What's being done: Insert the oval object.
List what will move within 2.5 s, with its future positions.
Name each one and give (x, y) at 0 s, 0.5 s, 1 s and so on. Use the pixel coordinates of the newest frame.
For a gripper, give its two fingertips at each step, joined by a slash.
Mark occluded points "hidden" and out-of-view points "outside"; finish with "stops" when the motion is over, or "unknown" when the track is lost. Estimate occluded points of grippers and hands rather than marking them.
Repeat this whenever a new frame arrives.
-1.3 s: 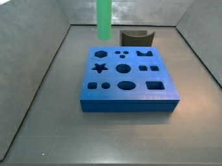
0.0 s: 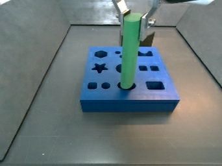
green oval peg: (130, 53) (128, 54) (126, 55) (129, 60) (133, 65) (135, 69)
blue block with shaped holes: (128, 78) (128, 78) (128, 78) (129, 79) (131, 80) (132, 80)
robot gripper: (122, 35)/(142, 41) (125, 36)/(139, 44) (128, 37)/(136, 47) (131, 45)/(138, 54) (134, 52)/(140, 62) (136, 58)/(142, 68)

